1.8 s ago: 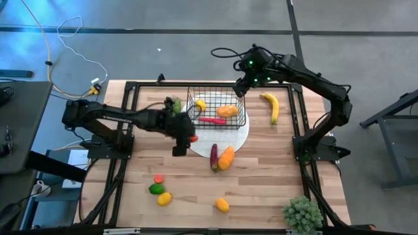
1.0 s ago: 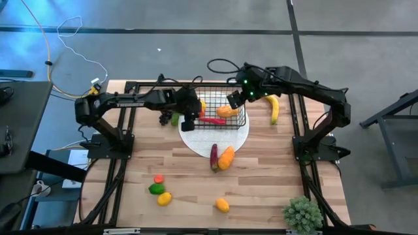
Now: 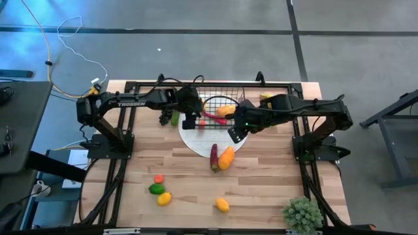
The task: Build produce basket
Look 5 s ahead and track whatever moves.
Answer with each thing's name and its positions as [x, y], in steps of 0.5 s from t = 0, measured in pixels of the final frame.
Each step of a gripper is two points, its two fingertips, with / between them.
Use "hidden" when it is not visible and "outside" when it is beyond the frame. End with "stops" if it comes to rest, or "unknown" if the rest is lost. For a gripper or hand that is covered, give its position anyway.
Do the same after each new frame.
orange papaya: [226, 158] [226, 158] [226, 158] [226, 158] [226, 158] [227, 158] [229, 157] [230, 156] [230, 149] [225, 128] [224, 100]
robot's left gripper: [200, 107]/[200, 115] [192, 99]/[192, 107] [181, 96]/[184, 105] [176, 101]/[179, 109] [176, 99]/[178, 108] [176, 99]/[178, 108] [176, 99]/[178, 108] [175, 99]/[176, 108] [175, 99]/[176, 108] [174, 99]/[176, 108] [169, 93]/[174, 103]
robot's right gripper: [235, 131]/[243, 126] [234, 137]/[243, 127] [243, 150]/[242, 134] [239, 160]/[231, 146] [232, 162]/[224, 150] [229, 162]/[221, 150] [231, 164]/[223, 153] [233, 161]/[229, 154] [230, 157]/[230, 149] [223, 133]/[225, 124] [225, 102]/[228, 94]

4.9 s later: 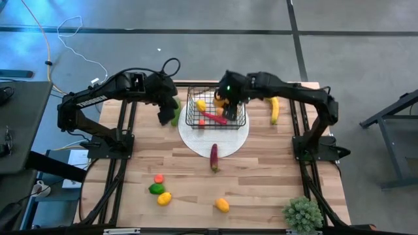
robot's left gripper: [171, 94]/[175, 104] [165, 103]/[172, 110] [160, 115]/[168, 119] [160, 128]/[168, 133] [160, 142]/[167, 148] [159, 148]/[166, 154] [159, 149]/[165, 155] [157, 152]/[164, 158] [152, 165]/[161, 169] [152, 172]/[161, 176] [155, 174]/[165, 177]
robot's right gripper: [223, 106]/[226, 98] [227, 99]/[229, 92] [225, 103]/[226, 96] [226, 103]/[228, 95] [228, 100]/[230, 90] [228, 101]/[229, 91] [229, 101]/[232, 90] [231, 102]/[234, 90] [226, 97]/[233, 87] [225, 103]/[232, 93] [222, 114]/[228, 103]

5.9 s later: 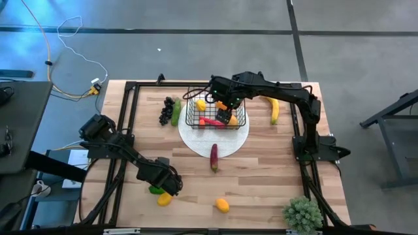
red strawberry: hidden hidden hidden hidden [195, 108] [195, 110] hidden hidden [195, 124] stops
robot's left gripper: [158, 178]/[165, 180] [167, 168]/[171, 169] [179, 137]/[183, 139] [193, 112]/[197, 114] [196, 110]/[199, 113] [195, 111]/[199, 116] [195, 110]/[198, 118] [185, 107]/[187, 115] [181, 106]/[183, 115] [179, 108]/[182, 116] [174, 110]/[178, 118]
robot's right gripper: [222, 115]/[228, 104] [227, 109]/[233, 97] [230, 94]/[237, 82] [231, 86]/[238, 74] [230, 86]/[238, 76] [229, 103]/[239, 95] [225, 125]/[236, 117] [222, 152]/[234, 145] [223, 178]/[234, 170] [217, 198]/[227, 189] [216, 209]/[225, 199]

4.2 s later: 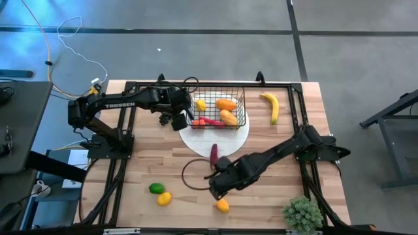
small yellow-orange mango: [222, 205] hidden hidden hidden hidden [200, 134] [202, 116] [206, 96] [207, 100] [208, 103] hidden
robot's left gripper: [180, 106]/[183, 115] [176, 109]/[179, 117] [174, 110]/[178, 118] [173, 109]/[177, 117] [168, 100]/[171, 108] [162, 95]/[166, 102] [162, 95]/[166, 103] [162, 96]/[167, 103] [166, 103]/[171, 109] stops
robot's right gripper: [220, 187]/[231, 178] [216, 204]/[226, 194] [216, 210]/[226, 200] [219, 210]/[225, 204] [213, 193]/[216, 188] [203, 157]/[206, 154] [204, 122]/[207, 119] [208, 100]/[210, 96] [208, 105]/[210, 101] stops

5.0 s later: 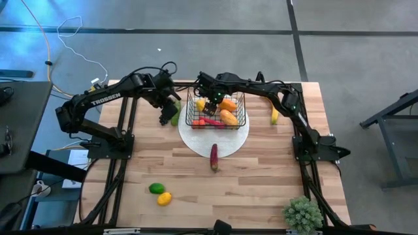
green cucumber: [176, 112] [176, 112] [176, 112] [176, 112] [176, 112] [177, 111] [178, 112] [177, 104] [180, 92] [193, 92] [206, 101]
robot's left gripper: [166, 105]/[171, 110] [160, 113]/[167, 116] [166, 119]/[173, 121] [169, 119]/[176, 121] [170, 119]/[176, 121] [171, 120]/[176, 121] [173, 122]/[176, 123] [172, 114]/[175, 115] [175, 102]/[177, 104] [184, 96]/[185, 99] [198, 106]/[199, 110]
robot's right gripper: [209, 108]/[213, 101] [211, 98]/[216, 91] [214, 96]/[219, 89] [214, 96]/[219, 89] [214, 95]/[219, 89] [214, 95]/[219, 89] [214, 95]/[220, 89] [216, 92]/[223, 87] [218, 89]/[226, 85] [231, 82]/[240, 78] [241, 80]/[251, 76]

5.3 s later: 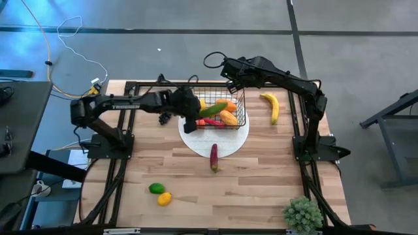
green cucumber: [212, 110] [213, 116] [210, 123] stops
purple eggplant: [214, 158] [214, 158] [214, 158] [214, 158] [214, 158] [214, 158] [214, 158] [214, 158] [215, 157] [216, 152] [217, 146]
robot's left gripper: [201, 113]/[201, 117] [201, 115]/[202, 121] [199, 111]/[200, 119] [184, 108]/[185, 116] [169, 122]/[170, 130] [163, 132]/[163, 141] stops
robot's right gripper: [242, 80]/[251, 75] [242, 81]/[252, 76] [241, 85]/[250, 81] [234, 108]/[243, 103] [229, 128]/[238, 122] [220, 143]/[231, 139] [213, 157]/[223, 153] [210, 160]/[219, 157] [212, 161]/[218, 159] [214, 158]/[217, 157] [213, 147]/[216, 146]

